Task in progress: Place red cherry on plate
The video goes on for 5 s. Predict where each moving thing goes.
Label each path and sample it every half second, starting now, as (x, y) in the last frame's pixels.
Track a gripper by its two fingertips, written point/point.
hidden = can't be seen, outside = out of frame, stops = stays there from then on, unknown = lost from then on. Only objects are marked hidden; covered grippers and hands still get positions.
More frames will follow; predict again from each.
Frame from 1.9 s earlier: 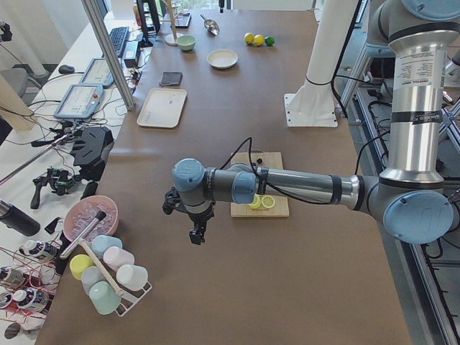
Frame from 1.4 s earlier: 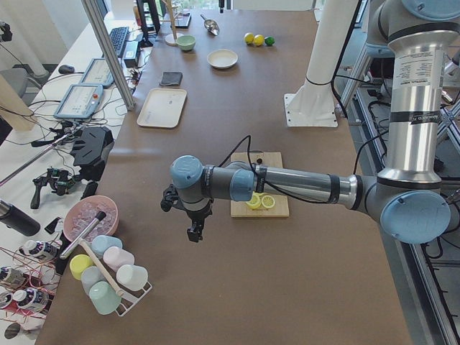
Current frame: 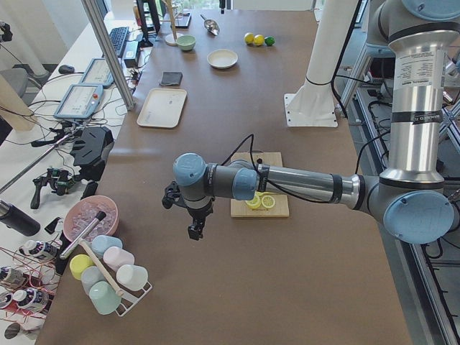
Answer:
robot's right gripper: (222, 14)/(221, 9) (223, 15)/(221, 9) (223, 16)/(221, 10) (223, 16)/(221, 11) (223, 21)/(221, 17) (222, 35)/(219, 30) (222, 43)/(219, 38) (222, 49)/(219, 44) (221, 52)/(218, 48) (220, 54)/(218, 51) (220, 54)/(219, 53)

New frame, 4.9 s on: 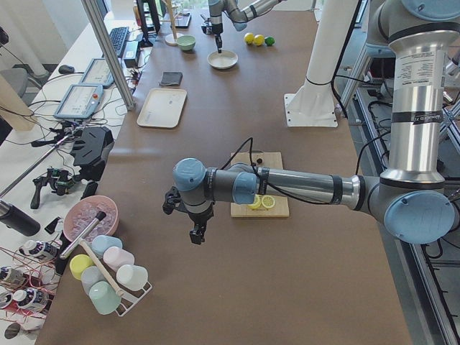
cream round plate: (222, 59) (219, 62) (220, 70) (226, 81) (231, 91) (235, 100) (237, 104) stops
robot's left gripper: (202, 240)/(211, 217) (200, 234)/(209, 211) (197, 213)/(203, 191) (209, 193)/(210, 172) (224, 173)/(219, 154) (238, 168)/(231, 151) (249, 168)/(242, 152) (256, 169)/(249, 156) (256, 171)/(251, 159) (256, 170)/(252, 162) (254, 168)/(253, 165)
robot's right gripper: (220, 54)/(219, 52) (218, 53)/(218, 53) (221, 62)/(221, 62) (229, 79)/(229, 79) (236, 90)/(236, 90) (239, 94)/(239, 93) (233, 91)/(235, 87) (226, 82)/(228, 77) (225, 71)/(227, 66) (227, 67)/(229, 62) (228, 65)/(230, 61)

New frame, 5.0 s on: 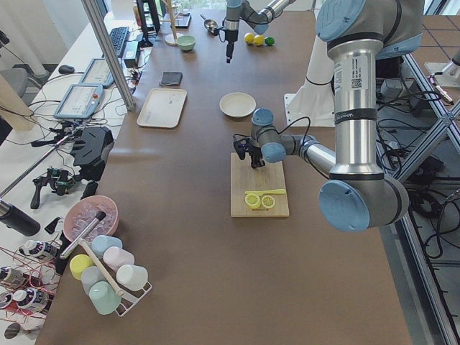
dark red cherry pair: (257, 162) (255, 150) (251, 134) (246, 116) (241, 102) (241, 103) (241, 104) hidden hidden hidden hidden
robot's left gripper: (254, 167)/(253, 165) (253, 157)/(252, 154) (245, 129)/(244, 126) (237, 111)/(236, 108) (240, 105)/(239, 103) (239, 104)/(238, 101) (240, 106)/(237, 98) (234, 109)/(233, 96) (215, 133)/(220, 120) (199, 182)/(211, 168) (205, 220)/(218, 203)
robot's right gripper: (228, 65)/(230, 61) (227, 61)/(229, 57) (228, 48)/(229, 44) (231, 33)/(232, 29) (235, 28)/(235, 23) (237, 27)/(237, 22) stops

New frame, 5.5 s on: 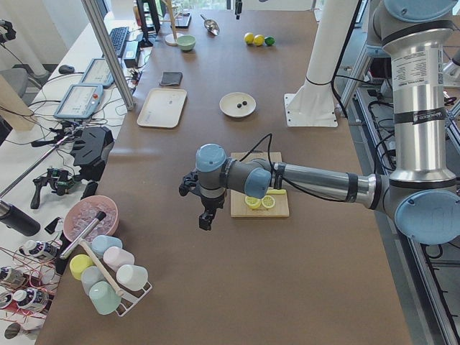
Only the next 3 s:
robot's left gripper: (208, 228)/(220, 209) (207, 230)/(218, 209) (206, 229)/(217, 208) (210, 239)/(220, 217) (208, 233)/(219, 212) stops

